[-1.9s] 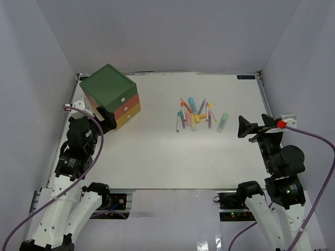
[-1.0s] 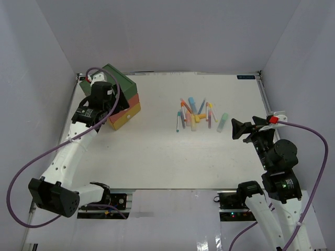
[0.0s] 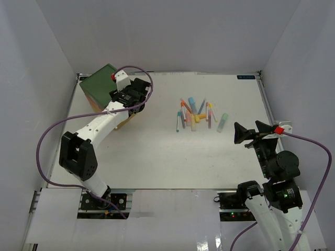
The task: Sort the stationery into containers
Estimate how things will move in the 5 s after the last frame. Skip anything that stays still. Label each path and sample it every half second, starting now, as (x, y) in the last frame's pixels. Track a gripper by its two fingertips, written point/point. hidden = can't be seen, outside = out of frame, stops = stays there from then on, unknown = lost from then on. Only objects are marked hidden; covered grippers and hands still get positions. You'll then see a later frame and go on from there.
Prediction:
green drawer: (110, 90) (110, 90) (110, 90) (110, 90) (110, 90) (110, 91) (118, 98) (123, 103) stops
robot's left gripper: (119, 104)/(130, 98) (119, 102)/(129, 96) (119, 102)/(127, 97) (117, 102)/(125, 98) (119, 101)/(123, 99) (121, 104)/(124, 102) (129, 111)/(133, 110) (134, 120)/(139, 118) (142, 116)/(158, 112) (167, 114)/(183, 115) (167, 116)/(178, 116)
robot's right gripper: (236, 122)/(255, 120) (236, 123)/(256, 121) (237, 123)/(257, 122) (236, 124)/(256, 122) (236, 124)/(256, 122) (236, 124)/(255, 123) (236, 124)/(256, 123) (236, 124)/(256, 123) (235, 125)/(255, 123) (231, 125)/(250, 122) (229, 126)/(248, 123)

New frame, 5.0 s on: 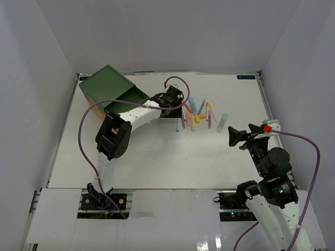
purple pen: (183, 120) (183, 120) (183, 120) (182, 120) (182, 120) (181, 120) (178, 92) hidden hidden hidden hidden
robot's left gripper: (167, 116)/(179, 116) (171, 117)/(181, 117) (179, 116)/(184, 116) (179, 119)/(183, 118) (179, 118)/(182, 118) (181, 118)/(182, 118) (182, 89)/(183, 89) (134, 93)/(135, 93) (125, 93)/(134, 97) (114, 84)/(134, 87) (127, 109)/(144, 112)
robot's right gripper: (229, 126)/(248, 123) (229, 126)/(248, 124) (229, 127)/(248, 124) (229, 127)/(248, 124) (229, 127)/(248, 125) (229, 127)/(248, 125) (229, 127)/(248, 125) (228, 127)/(247, 125) (223, 127)/(241, 123) (213, 114)/(230, 111) (209, 115)/(222, 113)

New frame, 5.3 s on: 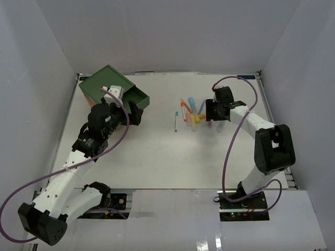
dark pink pen: (209, 119) (209, 119) (210, 119) (209, 115) (199, 110) (192, 114) (191, 118) hidden hidden hidden hidden
robot's left gripper: (125, 107)/(143, 109) (124, 105)/(141, 108) (124, 106)/(142, 108) (134, 105)/(150, 106) (171, 103)/(186, 103) (186, 110)/(199, 110) (193, 110)/(195, 110) (162, 86)/(164, 87) (128, 87)/(131, 89) (120, 86)/(138, 93) (108, 97)/(128, 98)
robot's right gripper: (207, 118)/(217, 118) (207, 125)/(214, 125) (210, 123)/(214, 124) (213, 122)/(215, 122) (196, 120)/(198, 119) (192, 120)/(194, 119) (189, 123)/(195, 121) (193, 124)/(206, 119) (193, 132)/(206, 127) (191, 119)/(207, 116) (198, 103)/(209, 104)

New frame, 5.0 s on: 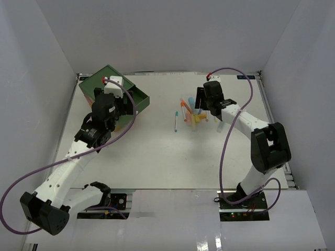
slim blue pen: (202, 106) (202, 106) (202, 106) (201, 103) (198, 104) (194, 111) (193, 115) (189, 112) (175, 103) hidden hidden
robot's left gripper: (110, 96)/(130, 98) (103, 96)/(124, 95) (105, 95)/(125, 96) (107, 95)/(127, 96) (131, 91)/(148, 92) (176, 101)/(191, 102) (191, 101)/(198, 102) (193, 102)/(197, 103) (185, 99)/(187, 100) (137, 74)/(139, 75) (128, 89)/(137, 95)
robot's right gripper: (197, 103)/(209, 104) (198, 104)/(205, 105) (201, 106)/(204, 107) (202, 102)/(203, 103) (198, 97)/(199, 97) (192, 107)/(193, 106) (192, 111)/(193, 110) (192, 111)/(193, 110) (187, 116)/(197, 110) (189, 122)/(201, 116) (190, 126)/(202, 120)

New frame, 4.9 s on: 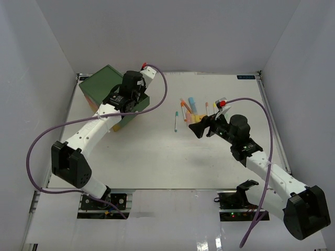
slim orange pen: (186, 106) (186, 106) (186, 106) (186, 106) (187, 106) (186, 101) (189, 95) (192, 106) (190, 107) (177, 104) hidden
robot's left gripper: (131, 89)/(135, 92) (121, 83)/(139, 90) (111, 100)/(131, 103) (114, 101)/(133, 105) (116, 102)/(135, 105) (124, 99)/(142, 102) (157, 99)/(172, 99) (180, 98)/(194, 98) (192, 99)/(194, 99) (178, 91)/(180, 92) (134, 76)/(136, 77)
robot's right gripper: (190, 125)/(201, 119) (188, 107)/(202, 100) (184, 102)/(191, 97) (184, 105)/(187, 102) (185, 106)/(187, 105) (185, 101)/(186, 100) (190, 95)/(191, 94) (192, 106)/(193, 106) (190, 108)/(194, 106) (189, 115)/(201, 107) (189, 122)/(202, 113)

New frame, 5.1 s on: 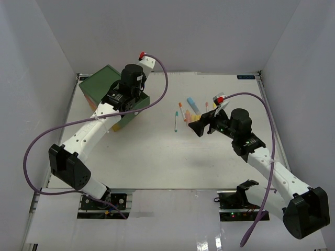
green drawer: (123, 103) (123, 103) (123, 103) (123, 103) (120, 100) (115, 96) (112, 93) stops
robot's left gripper: (132, 78)/(134, 79) (128, 84)/(139, 91) (138, 97)/(150, 101) (138, 116)/(152, 119) (131, 110)/(148, 113) (125, 104)/(143, 107) (120, 104)/(137, 107) (121, 102)/(139, 105) (129, 105)/(147, 109) (128, 111)/(142, 119) (126, 106)/(139, 115)
robot's right gripper: (189, 123)/(202, 115) (189, 126)/(201, 118) (190, 131)/(202, 122) (191, 133)/(203, 124) (192, 133)/(204, 125) stops

